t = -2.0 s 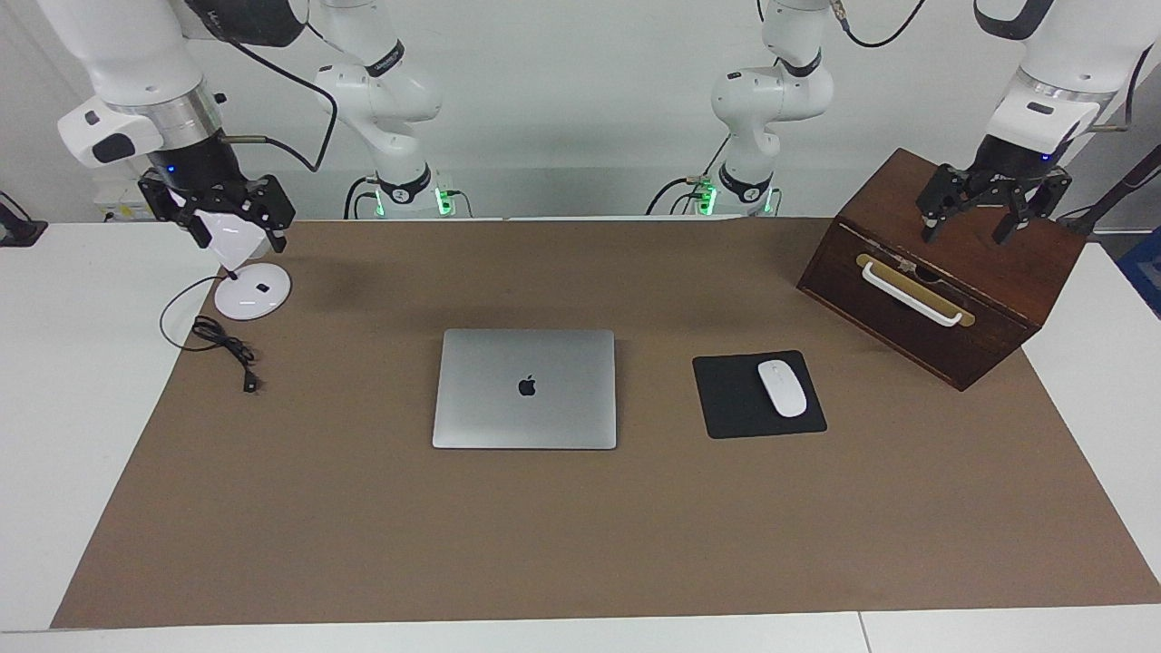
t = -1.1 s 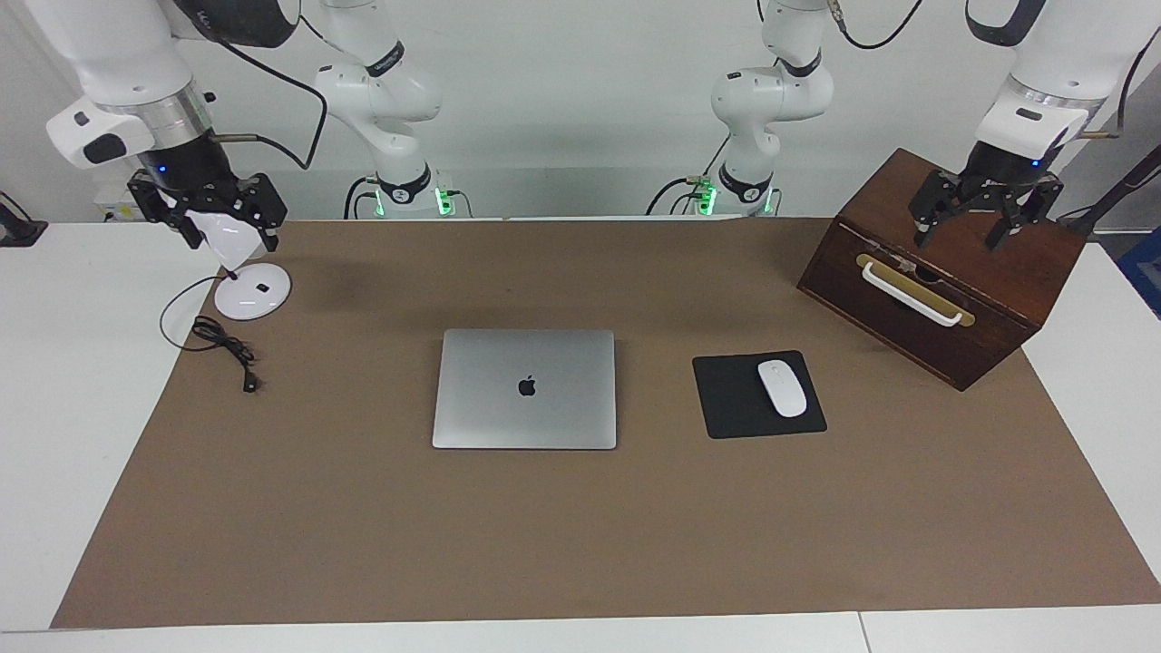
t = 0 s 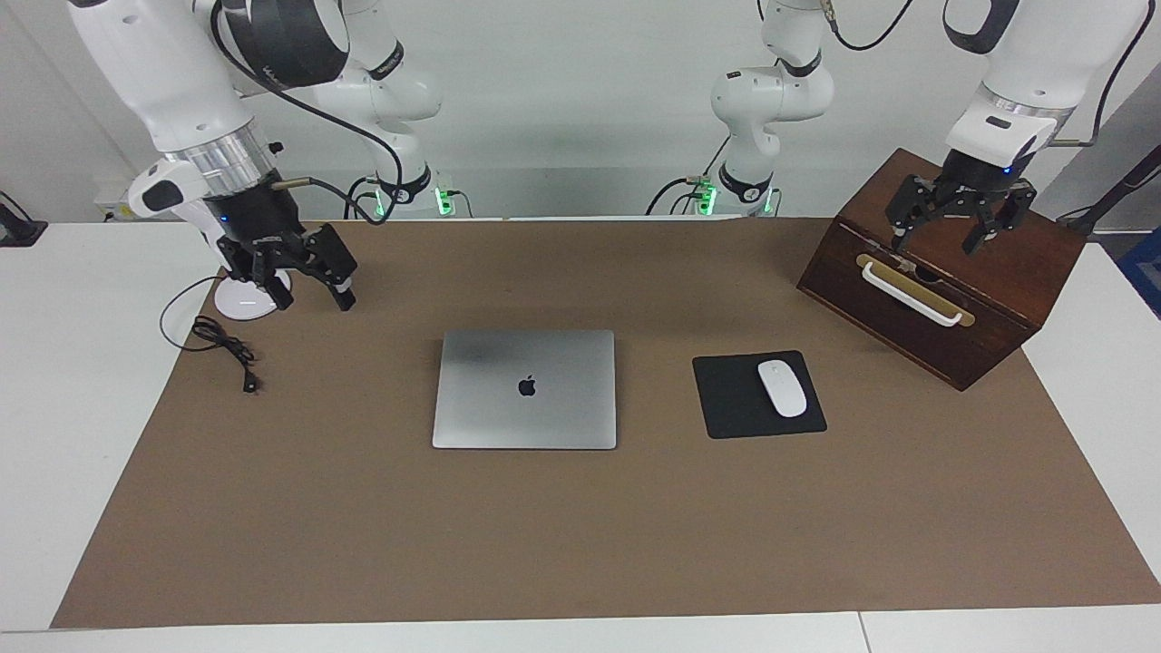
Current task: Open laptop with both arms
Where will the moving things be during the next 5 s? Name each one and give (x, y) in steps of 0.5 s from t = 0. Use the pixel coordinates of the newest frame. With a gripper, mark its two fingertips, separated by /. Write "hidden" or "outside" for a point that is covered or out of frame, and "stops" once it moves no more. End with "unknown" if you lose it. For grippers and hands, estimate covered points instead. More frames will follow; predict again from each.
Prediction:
robot's left gripper: (901, 247)/(967, 248) (919, 257)/(931, 257) (884, 278)/(885, 279) (794, 291)/(794, 291) (727, 307)/(727, 307) (669, 322)/(669, 322) (632, 316)/(633, 316) (613, 324)/(614, 324) (606, 336)/(606, 336) (604, 341)/(605, 341) (603, 349)/(603, 349)
robot's right gripper: (290, 307)/(348, 308) (394, 371)/(428, 375) (480, 369)/(498, 376) (532, 345)/(540, 353) (543, 327)/(549, 337) (550, 314)/(556, 327) (555, 303)/(562, 317) (548, 303)/(556, 316) (536, 302)/(545, 315) (514, 312)/(522, 325) (500, 319)/(508, 333)

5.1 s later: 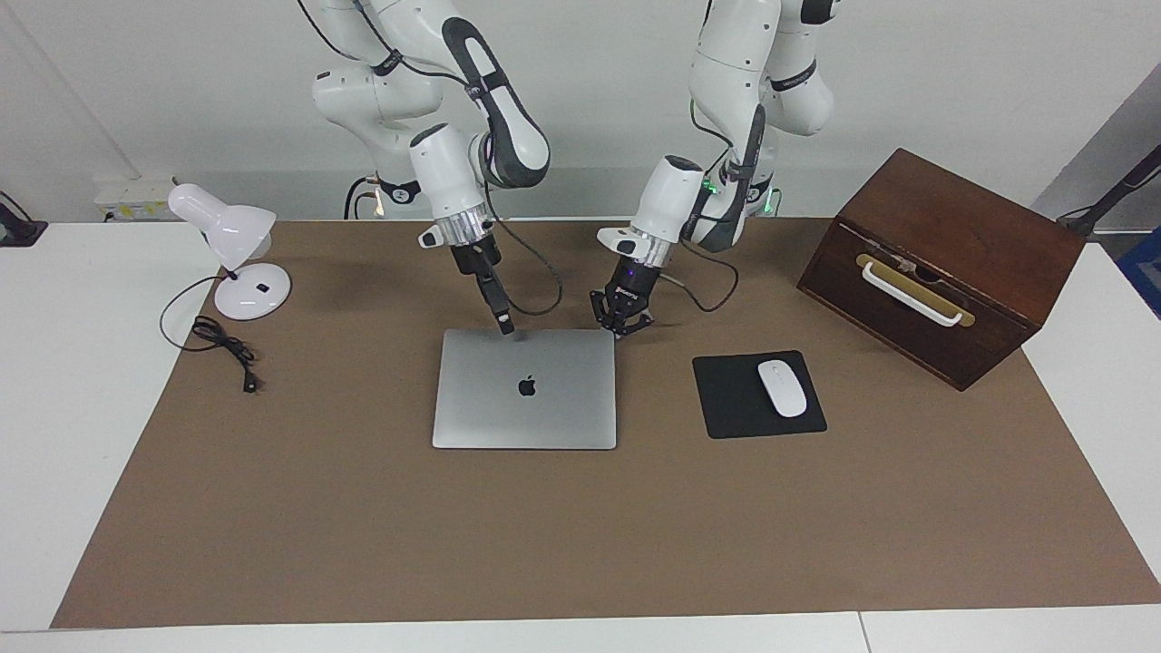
robot's right gripper: (500, 319)/(508, 333) (499, 320)/(506, 334) (499, 321)/(506, 335) (501, 322)/(507, 335) (497, 327)/(503, 341) (501, 325)/(506, 339) (499, 326)/(504, 341) (491, 332)/(496, 347) (489, 337)/(493, 352) (500, 349)/(504, 361) (495, 372)/(500, 382)

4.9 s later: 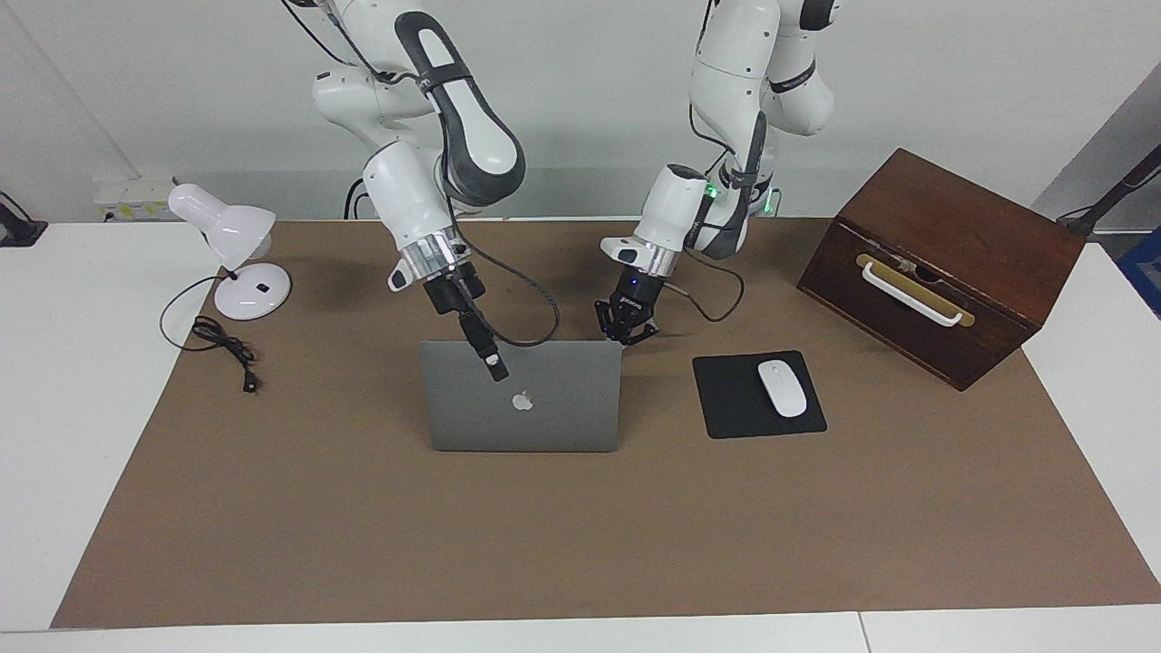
robot's left gripper: (610, 360)/(610, 360) (610, 360)/(610, 360) (610, 360)/(610, 360) (610, 360)/(610, 360) (615, 363)/(615, 363) (646, 368)/(647, 368) (726, 360)/(727, 360) (834, 315)/(868, 324) (917, 255)/(980, 261) (950, 219)/(1016, 219) (936, 232)/(998, 229)
robot's right gripper: (498, 369)/(502, 378) (479, 394)/(483, 404) (467, 419)/(472, 431) (468, 427)/(473, 440) (508, 375)/(508, 385) (477, 319)/(493, 309) (351, 299)/(387, 262) (203, 303)/(283, 284) (213, 245)/(291, 244) (214, 219)/(284, 223) (209, 213)/(277, 218)

